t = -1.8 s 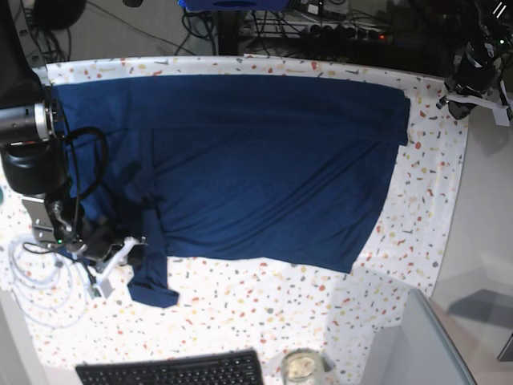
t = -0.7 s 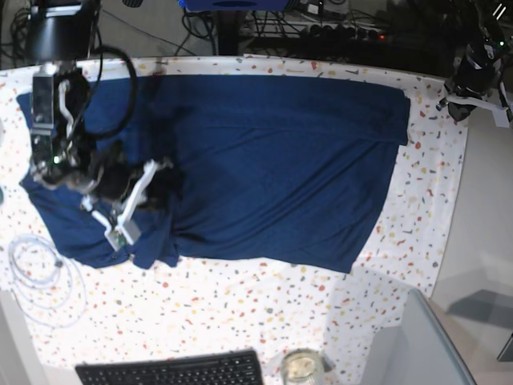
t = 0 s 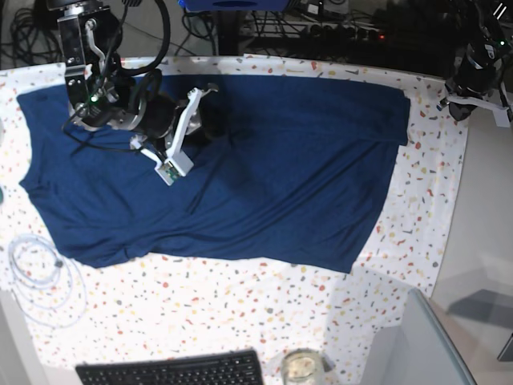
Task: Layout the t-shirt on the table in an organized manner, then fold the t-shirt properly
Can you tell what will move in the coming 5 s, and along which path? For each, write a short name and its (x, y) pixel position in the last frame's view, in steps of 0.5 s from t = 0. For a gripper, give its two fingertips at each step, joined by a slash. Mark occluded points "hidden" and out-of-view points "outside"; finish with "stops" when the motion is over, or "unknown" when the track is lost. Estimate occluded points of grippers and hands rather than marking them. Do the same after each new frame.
robot's left gripper: (454, 118)/(454, 118) (476, 117)/(476, 117) (474, 106)/(474, 106) (497, 99)/(497, 99) (488, 80)/(488, 80) (487, 80)/(487, 80) (467, 98)/(467, 98) (450, 115)/(450, 115) stops
robot's right gripper: (221, 139)/(208, 146) (187, 205)/(156, 202) (176, 206)/(162, 203) (258, 183)/(257, 183) (343, 160)/(342, 161) (351, 150)/(348, 153) (189, 256)/(166, 260) (32, 237)/(27, 235) (36, 225)/(13, 212) (53, 239)/(27, 229) (55, 222)/(38, 216)

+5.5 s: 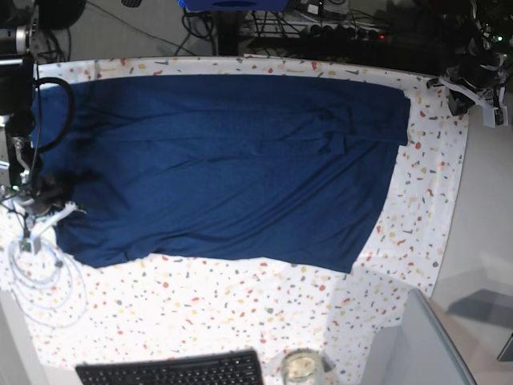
robot's right gripper: (57, 226)/(56, 226) (61, 216)/(60, 216) (72, 179)/(64, 176) (82, 260)/(56, 248) (91, 243)/(65, 234) (81, 260)/(80, 260) (80, 282)/(79, 282) (140, 204)/(139, 204) (146, 236)/(110, 233) (114, 241)/(85, 231) (100, 235)/(100, 235)

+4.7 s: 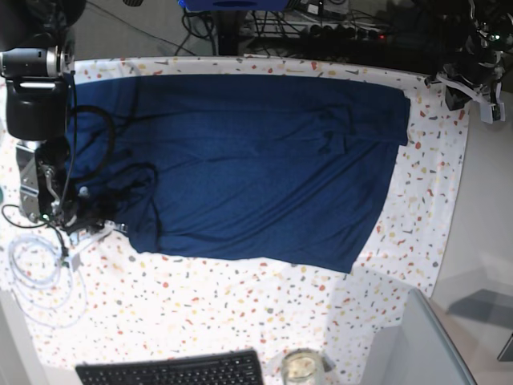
navy blue t-shirt: (222, 164) (221, 164) (217, 167) (217, 168) (217, 169) (218, 167) (219, 166) (219, 167) (218, 168) (216, 172) (214, 174)
robot's right gripper: (108, 235)/(95, 230) (99, 252)/(98, 252) (76, 288)/(76, 288) (74, 310)/(73, 310) (111, 303)/(106, 303) (75, 258)/(50, 249) (82, 242)/(57, 234) (81, 238)/(79, 237) (80, 300)/(78, 300) outside outside

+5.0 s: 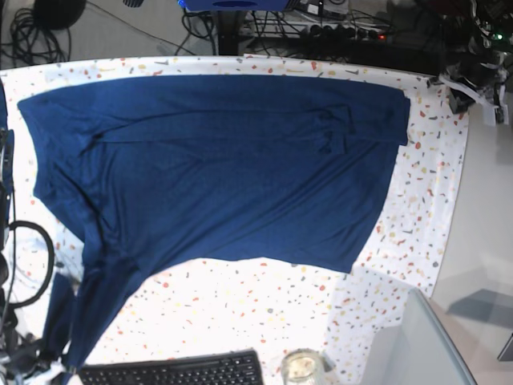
robot's left gripper: (454, 113)/(453, 113) (429, 145)/(429, 145) (362, 141)/(362, 141) (394, 137)/(394, 137) (388, 125)/(387, 125) (386, 121)/(385, 121) (396, 138)/(396, 138) (381, 143)/(380, 143) (379, 127)/(379, 127) (390, 135)/(390, 135) (399, 179)/(399, 179)
robot's right gripper: outside (67, 302)/(60, 303) (64, 212)/(62, 212) (66, 206)/(47, 206) (54, 199)/(47, 198) (38, 217)/(37, 217) (43, 225)/(19, 219) (46, 185)/(44, 184) (39, 164)/(38, 163) (29, 159)/(28, 158) (38, 203)/(37, 203)

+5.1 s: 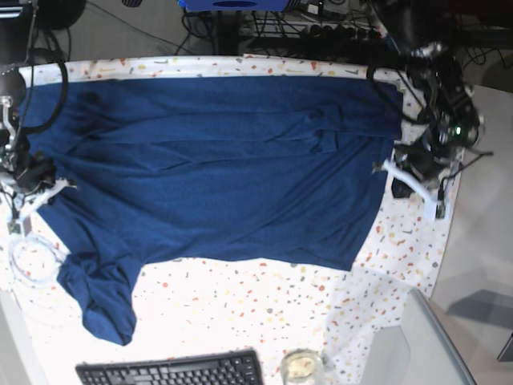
navy blue t-shirt: (204, 174) (204, 174) (204, 173) (202, 170) (200, 168) (198, 165) (200, 159) stops
robot's left gripper: (394, 197)/(393, 197) (351, 227)/(351, 227) (353, 161)/(353, 161) (354, 152)/(353, 152) (353, 131)/(353, 131) (346, 116)/(346, 116) (373, 93)/(373, 93) (392, 136)/(392, 136) (358, 209)/(358, 208) (370, 249)/(340, 249) (369, 254)/(342, 256)
robot's right gripper: (48, 203)/(47, 203) (46, 183)/(44, 183) (41, 165)/(40, 165) (34, 167)/(33, 166) (51, 141)/(50, 141) (49, 116)/(48, 116) (51, 101)/(50, 100) (35, 161)/(34, 161) (48, 215)/(47, 214) (40, 228)/(17, 214) (56, 224)/(31, 214)

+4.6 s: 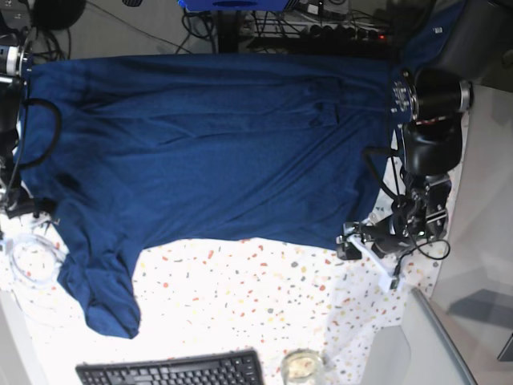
navy blue t-shirt: (202, 156) (202, 156) (202, 156) (202, 156) (202, 156) (201, 157) (203, 159) (203, 158) (202, 154) (201, 147) (200, 138)
robot's left gripper: (369, 253)/(339, 253) (369, 254)/(342, 256) (348, 247)/(347, 247) (348, 247)/(347, 247) (348, 247)/(347, 247) (348, 247)/(347, 247) (375, 261)/(374, 261) (382, 243)/(380, 243) (381, 228)/(380, 228) (390, 189)/(389, 189) (394, 154)/(392, 154)
robot's right gripper: (43, 228)/(19, 216) (53, 223)/(29, 213) (59, 227)/(35, 218) (64, 231)/(33, 219) (54, 223)/(38, 216) (42, 239)/(41, 239) (44, 233)/(44, 233) (45, 227)/(45, 227) (39, 232)/(38, 232) (37, 203)/(37, 203) (33, 187)/(33, 187)

